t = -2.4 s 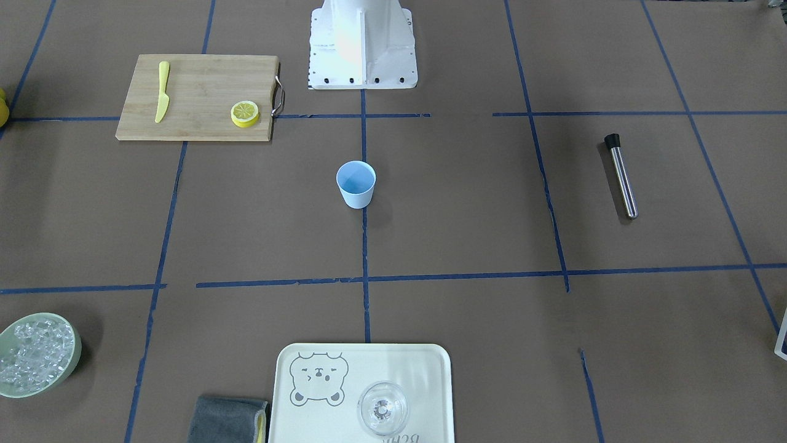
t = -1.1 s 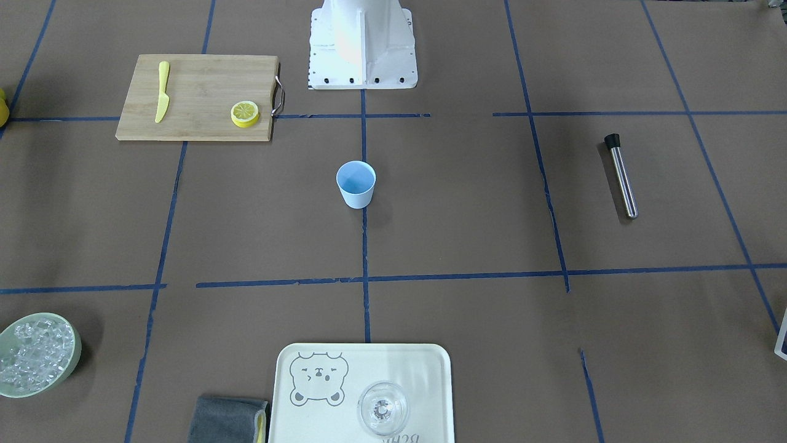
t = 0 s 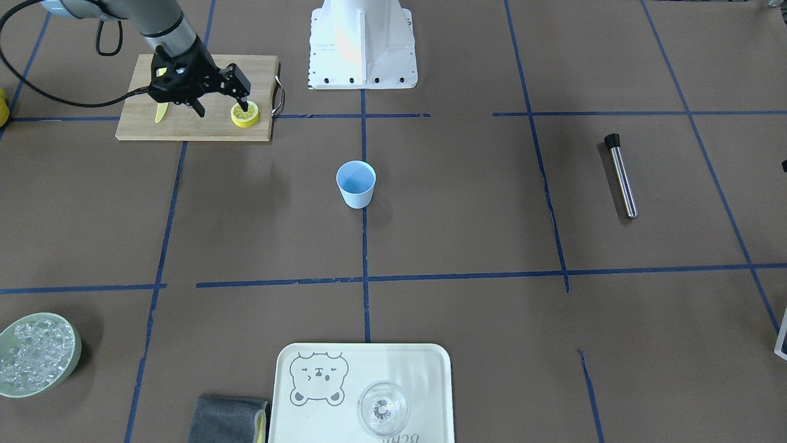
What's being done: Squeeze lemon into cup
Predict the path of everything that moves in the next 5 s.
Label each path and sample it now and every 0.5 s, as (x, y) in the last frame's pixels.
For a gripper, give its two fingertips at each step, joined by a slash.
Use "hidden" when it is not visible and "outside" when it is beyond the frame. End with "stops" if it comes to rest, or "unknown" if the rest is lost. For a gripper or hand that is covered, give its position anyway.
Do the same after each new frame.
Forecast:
lemon slice: (245, 112) (245, 112) (245, 112) (245, 112) (244, 112) (242, 112) (242, 111) (241, 110) (250, 112) (270, 118) (317, 139)
robot's right gripper: (243, 111)/(203, 116) (256, 103)/(217, 104) (263, 106)/(225, 105) (264, 110)/(226, 109) (260, 116)/(227, 115) (256, 119)/(230, 118) (257, 118)/(232, 117) (255, 116)/(233, 116) (256, 118)/(233, 117) (282, 122)/(258, 122) (330, 144)/(305, 143)

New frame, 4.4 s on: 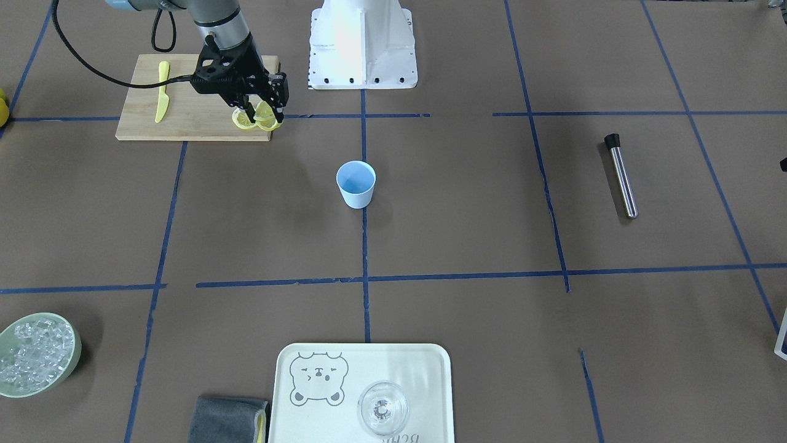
lemon slice: (266, 116) (312, 137) (341, 156) (354, 170) (355, 179) (355, 187) stops
steel muddler with black tip: (621, 176) (621, 176) (621, 176) (621, 176) (621, 176) (621, 176) (621, 176) (621, 176) (622, 175) (588, 171) (497, 162)
robot's left gripper: outside/(784, 170) outside/(784, 170) outside/(784, 170) outside/(784, 170) outside/(781, 171) (753, 208)/(710, 194) (670, 209)/(633, 202) (650, 209)/(614, 205) (637, 211)/(621, 209) (619, 206)/(607, 204) (520, 190)/(508, 183)
robot's right gripper: (278, 121)/(254, 121) (325, 141)/(299, 140) (364, 167)/(338, 165) (367, 175)/(340, 172) (367, 177)/(332, 172) (332, 172)/(290, 169) (267, 163)/(222, 163) (260, 162)/(216, 162) (260, 162)/(215, 162) (261, 159)/(216, 159) (241, 149)/(196, 149)

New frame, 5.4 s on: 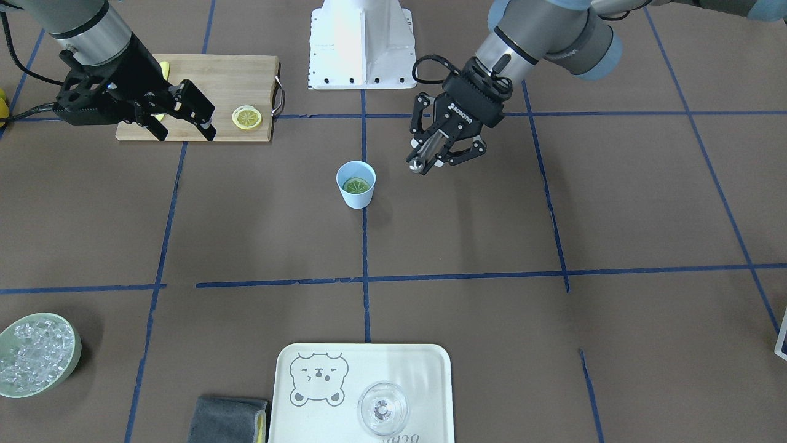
steel muddler with black tip: (421, 154) (377, 148) (371, 151) (367, 158) (363, 167) (361, 171) (361, 172) (361, 154) (364, 96) (439, 128) (519, 166)
robot's left gripper: (424, 172)/(412, 162) (379, 150)/(364, 139) (383, 149)/(367, 141) (378, 151)/(362, 143) (371, 163)/(355, 157) (368, 170)/(353, 164) (367, 170)/(352, 164) (364, 157)/(349, 151) (377, 78)/(359, 67) (445, 118)/(426, 110) (524, 196)/(507, 189)
robot's right gripper: (213, 138)/(168, 138) (199, 135)/(155, 135) (196, 136)/(152, 136) (195, 136)/(151, 136) (196, 138)/(152, 138) (196, 141)/(152, 140) (196, 143)/(152, 142) (193, 144)/(149, 143) (136, 159)/(89, 159) (71, 172)/(21, 173) (63, 178)/(12, 180)

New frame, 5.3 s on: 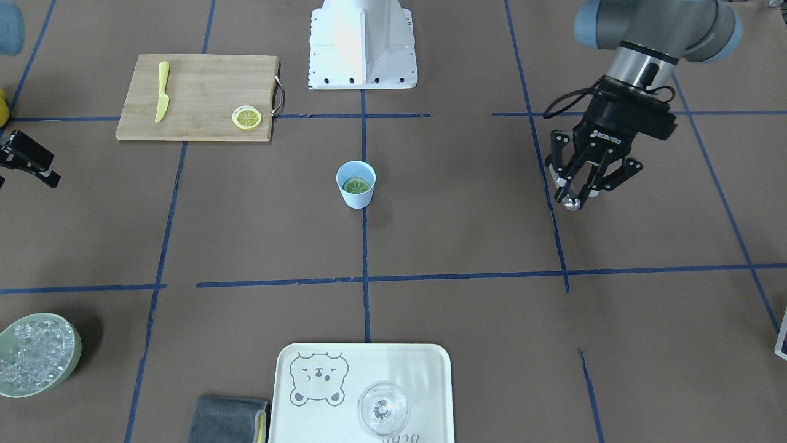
steel muddler with black tip: (564, 187) (606, 171) (633, 161) (631, 165) (629, 168) (629, 171) (627, 174) (622, 180) stops
robot's left gripper: (570, 207)/(554, 201) (632, 193)/(617, 192) (646, 197)/(633, 197) (643, 203)/(630, 203) (639, 206)/(626, 206) (639, 210)/(626, 210) (638, 210)/(626, 210) (644, 211)/(618, 211) (649, 208)/(616, 206) (751, 187)/(712, 178) outside
robot's right gripper: (55, 183)/(4, 186) (45, 187)/outside (44, 187)/outside (45, 186)/outside (45, 185)/outside (45, 184)/outside (46, 184)/outside (46, 184)/outside (45, 183)/outside (20, 178)/outside outside

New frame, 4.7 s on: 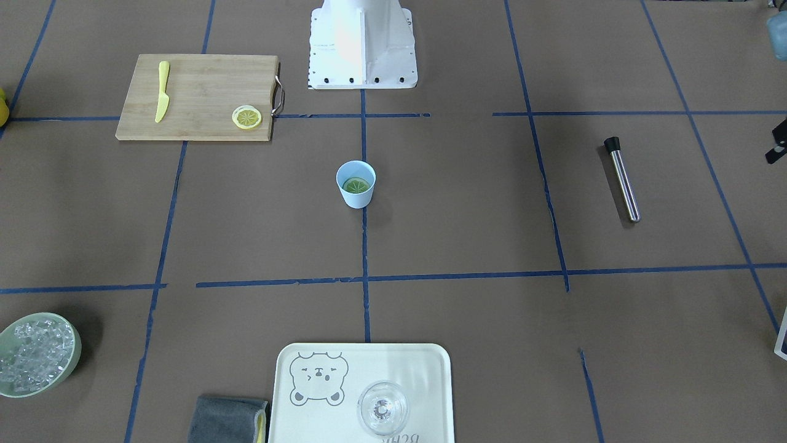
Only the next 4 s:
robot's left gripper: outside/(770, 163) outside outside outside outside outside outside stops

